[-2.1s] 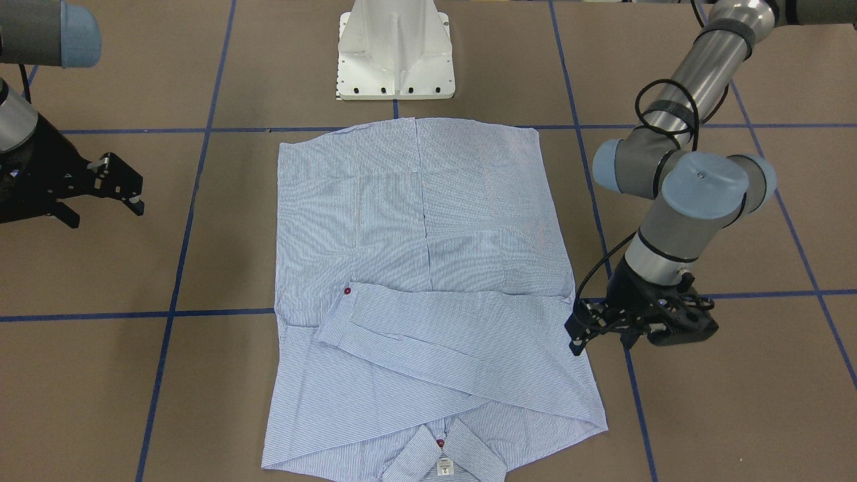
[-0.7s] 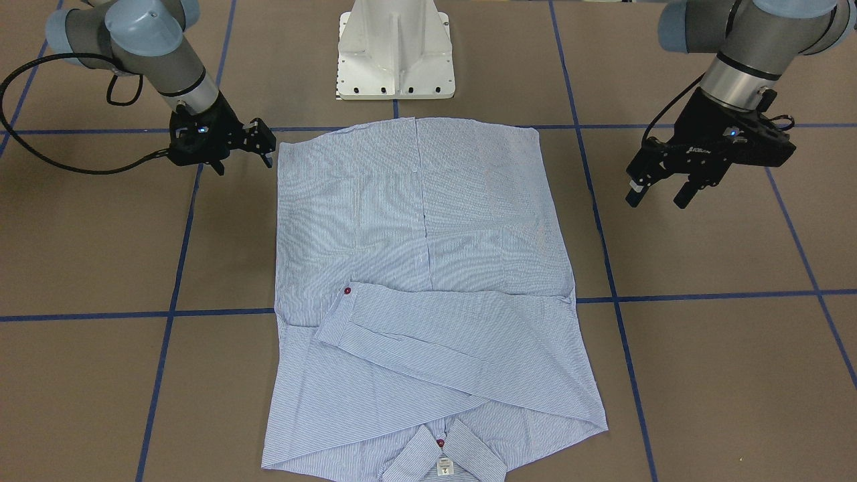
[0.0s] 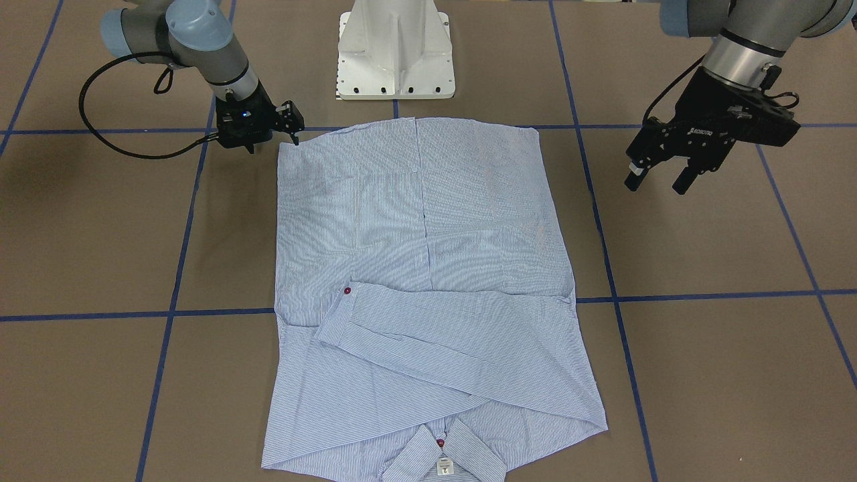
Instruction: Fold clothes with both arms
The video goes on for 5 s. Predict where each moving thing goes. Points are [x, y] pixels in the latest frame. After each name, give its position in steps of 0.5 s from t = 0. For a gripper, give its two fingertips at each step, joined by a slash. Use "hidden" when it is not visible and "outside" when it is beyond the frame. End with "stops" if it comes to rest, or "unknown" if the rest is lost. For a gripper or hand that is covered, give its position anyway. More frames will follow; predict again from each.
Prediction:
robot's left gripper: [674, 194]/[630, 191] [676, 195]/[631, 192] [676, 195]/[632, 192] [676, 196]/[631, 193] [676, 196]/[631, 193] [677, 197]/[632, 195] [667, 191]/[623, 189] [571, 149]/[534, 152] [523, 117]/[490, 125] [531, 122]/[500, 134] [535, 127]/[508, 139]
robot's right gripper: [296, 144]/[255, 152] [307, 145]/[270, 151] [303, 149]/[268, 154] [299, 151]/[272, 154] [292, 152]/[279, 153] [287, 151]/[287, 151] [291, 144]/[290, 144] [299, 131]/[298, 132] stops

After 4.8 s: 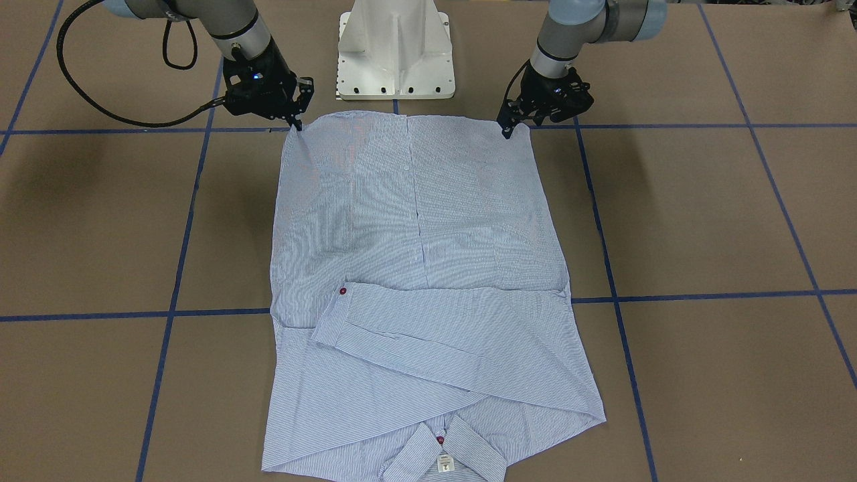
light blue striped shirt: [422, 304] [422, 303] [422, 302] [421, 302] [421, 302] [420, 299] [417, 284] [414, 270] stops
robot's left gripper: [534, 126]/[505, 137] [535, 129]/[512, 139] [532, 131]/[514, 139] [530, 133]/[517, 139] [526, 135]/[520, 137] [523, 128]/[523, 128] [520, 102]/[520, 102] [519, 92]/[519, 92] [519, 93]/[519, 93] [527, 109]/[527, 109] [530, 117]/[530, 117]
robot's right gripper: [299, 129]/[298, 130] [298, 130]/[297, 130] [296, 131]/[296, 131] [295, 132]/[295, 132] [295, 132]/[294, 132] [288, 128]/[287, 128] [287, 106]/[286, 107] [275, 87]/[274, 87] [271, 86]/[270, 86] [269, 110]/[268, 110] [269, 125]/[269, 125]

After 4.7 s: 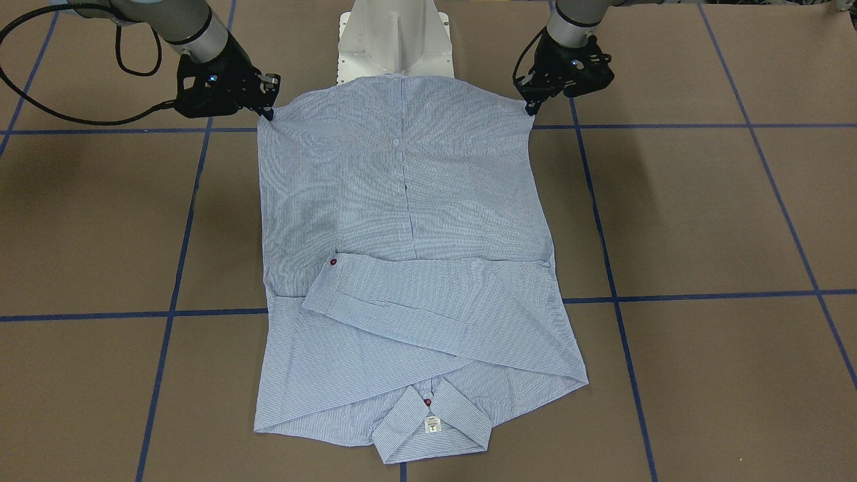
light blue striped shirt: [411, 273] [411, 274] [411, 275] [411, 278] [411, 281] [412, 286] [413, 293] [414, 299] [416, 318] [418, 334] [418, 335]
robot's left gripper: [529, 114]/[529, 114] [530, 118]/[530, 118] [534, 118]/[533, 118] [534, 118]/[534, 118] [534, 118]/[534, 118] [532, 118]/[532, 118] [533, 122]/[533, 122] [551, 146]/[551, 146] [564, 191]/[564, 191] [588, 239]/[587, 239] [587, 269]/[587, 270]
robot's right gripper: [270, 118]/[269, 118] [269, 126]/[268, 126] [267, 127]/[266, 127] [265, 128]/[265, 128] [262, 131]/[261, 131] [260, 134]/[260, 134] [260, 150]/[260, 150] [255, 181]/[254, 181] [242, 222]/[241, 222] [249, 274]/[248, 274] [264, 309]/[263, 308]

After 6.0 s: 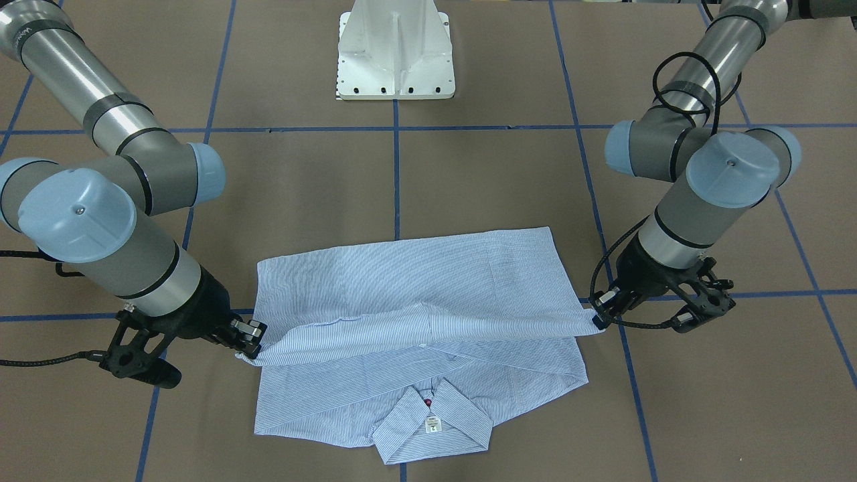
light blue striped shirt: [419, 339] [419, 339] [419, 339] [419, 339] [419, 339] [419, 339] [419, 339] [419, 339] [389, 308] [356, 275] [324, 240]
robot's left gripper: [598, 325]/[598, 325] [597, 330]/[597, 330] [595, 328]/[592, 329] [613, 319]/[580, 332] [617, 313]/[576, 328] [615, 310]/[574, 324] [615, 310]/[573, 324] [613, 307]/[571, 321] [611, 305]/[570, 318] [609, 299]/[567, 312] [607, 293]/[564, 305]
robot's right gripper: [255, 352]/[254, 351] [260, 355]/[259, 355] [266, 352]/[265, 351] [269, 355]/[233, 346] [267, 315]/[222, 307] [287, 284]/[244, 280] [287, 279]/[252, 275] [281, 277]/[264, 275] [265, 261]/[264, 261] [246, 186]/[245, 186] [237, 90]/[236, 90]

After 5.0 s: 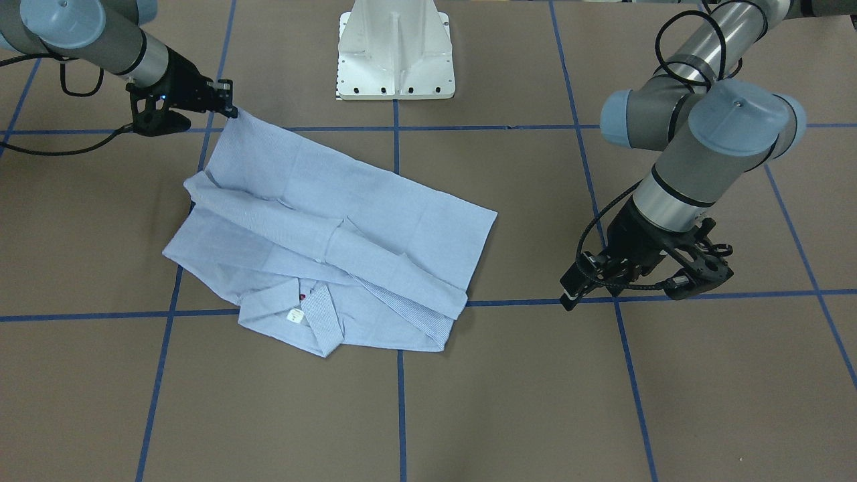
light blue striped shirt: [325, 244] [307, 195] [301, 177] stops
robot's left gripper: [608, 294]/[565, 306] [603, 281]/[560, 292] [562, 249]/[519, 254] [492, 191]/[453, 194] [462, 167]/[427, 176] [464, 169]/[430, 179] [467, 175]/[434, 186] [466, 179]/[436, 189] stops
robot's right gripper: [236, 97]/[236, 98] [241, 40]/[241, 40] [254, 64]/[230, 66] [243, 109]/[205, 117] [234, 121]/[196, 134] [232, 124]/[195, 138] [232, 125]/[194, 138] [231, 127]/[193, 139] stops

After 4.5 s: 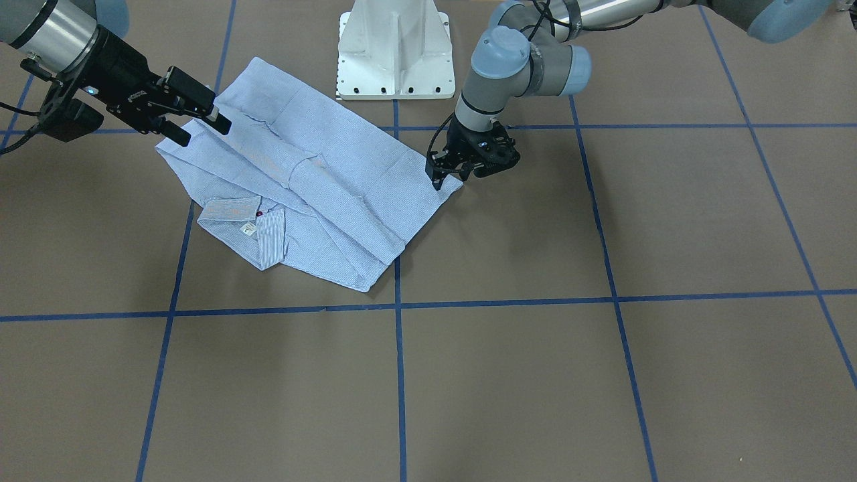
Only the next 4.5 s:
light blue striped shirt: [303, 181] [303, 181] [309, 185] [331, 198] [353, 211] [368, 232] [380, 256] [381, 265] stops
robot's left gripper: [461, 180]/[436, 189] [460, 182]/[437, 190] [451, 184]/[440, 188] [450, 192]/[449, 192] [486, 238]/[485, 239] [497, 299]/[497, 299] [491, 353]/[491, 353] [481, 375]/[480, 375] [481, 381]/[480, 382] [478, 386]/[476, 386]
robot's right gripper: [228, 131]/[191, 143] [228, 132]/[191, 143] [228, 133]/[191, 144] [227, 134]/[190, 145] [224, 140]/[187, 150] [220, 149]/[182, 158] [218, 152]/[180, 161] stops

